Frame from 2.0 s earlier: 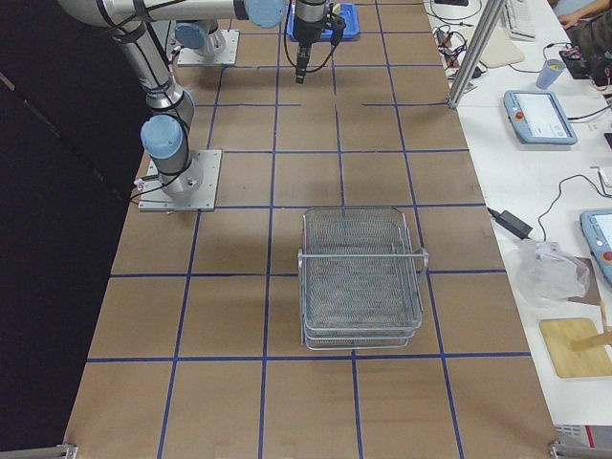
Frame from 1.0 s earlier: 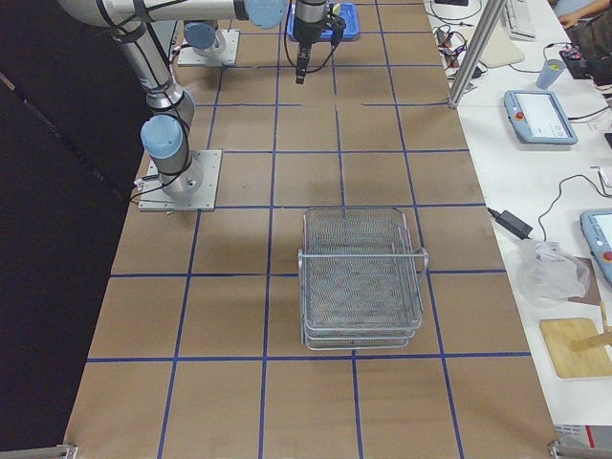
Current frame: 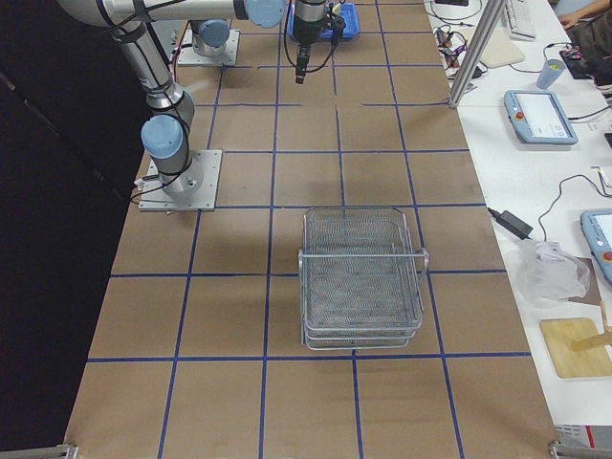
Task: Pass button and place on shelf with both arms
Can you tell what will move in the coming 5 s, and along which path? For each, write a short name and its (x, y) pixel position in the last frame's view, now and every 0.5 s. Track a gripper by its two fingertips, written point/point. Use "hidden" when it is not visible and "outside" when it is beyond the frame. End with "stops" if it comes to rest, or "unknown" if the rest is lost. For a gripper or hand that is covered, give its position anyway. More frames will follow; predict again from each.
robot's left gripper: (320, 12)/(319, 22) (315, 21)/(314, 30) (311, 22)/(310, 30) (310, 25)/(310, 30) (322, 19)/(318, 22) (334, 18)/(326, 20) (340, 27)/(330, 27) (331, 35)/(321, 34) (322, 42)/(311, 40) stops
robot's right gripper: (302, 64)/(299, 83) (303, 64)/(299, 83) (303, 64)/(299, 83) (303, 64)/(299, 83) (302, 61)/(301, 81) (302, 60)/(309, 82) (304, 66)/(323, 85) (303, 61)/(327, 76) (305, 57)/(331, 67) (301, 57)/(328, 65) (293, 48)/(320, 58)

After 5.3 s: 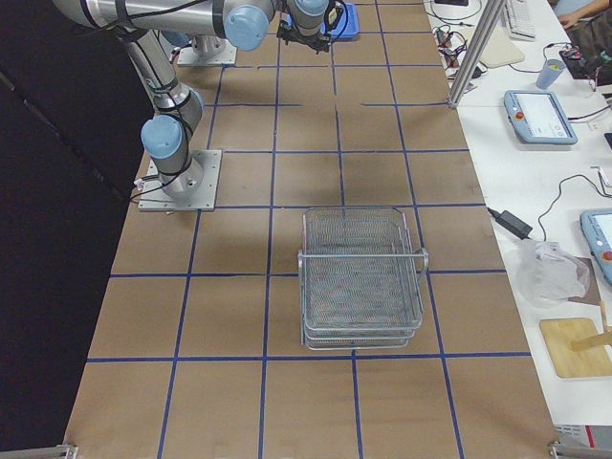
robot's left gripper: (325, 45)/(313, 44) (322, 41)/(310, 40) (320, 40)/(308, 39) (320, 43)/(308, 42) (320, 42)/(308, 41) (320, 43)/(308, 42) (320, 43)/(308, 42) (320, 42)/(308, 41) (320, 42)/(308, 41) (321, 43)/(309, 42) (328, 36)/(302, 35)
robot's right gripper: (289, 43)/(316, 52) (294, 41)/(322, 47) (297, 40)/(325, 46) (299, 38)/(327, 43) (299, 37)/(327, 42) (299, 36)/(327, 41) (299, 36)/(327, 42) (299, 36)/(326, 42) (304, 37)/(322, 41) (308, 38)/(319, 40) (308, 40)/(320, 42)

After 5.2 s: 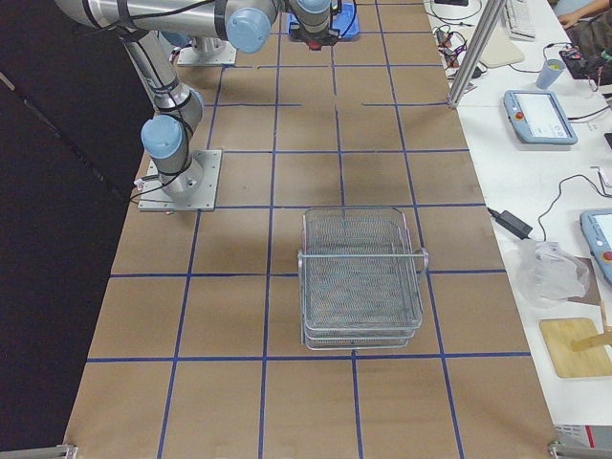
red push button: (315, 45) (335, 92) (356, 138) (363, 171) (358, 193) (354, 214) (353, 220) stops
robot's left gripper: (331, 31)/(303, 30) (346, 15)/(323, 19) (348, 2)/(333, 10) outside/(337, 0) outside stops
robot's right gripper: (310, 44)/(321, 46) (327, 80)/(339, 83) (357, 134)/(368, 140) (357, 181)/(367, 189) (350, 205)/(359, 214) (347, 216)/(355, 225) (344, 211)/(358, 228) (338, 175)/(354, 200) (334, 106)/(341, 129) (320, 61)/(319, 80) (305, 62)/(302, 80)

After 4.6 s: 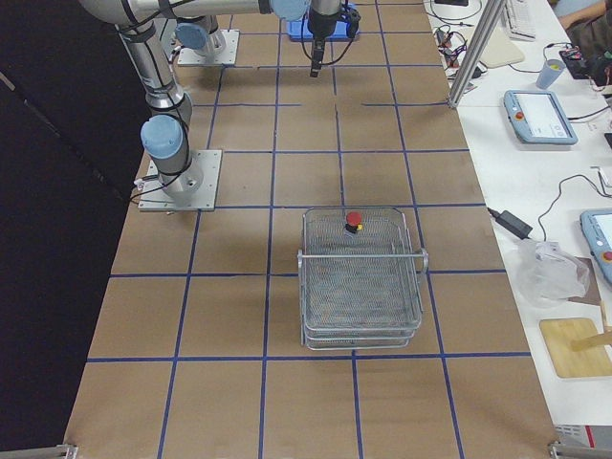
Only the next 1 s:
robot's right gripper: (314, 59)/(313, 77) (304, 62)/(300, 81) (302, 62)/(298, 81)

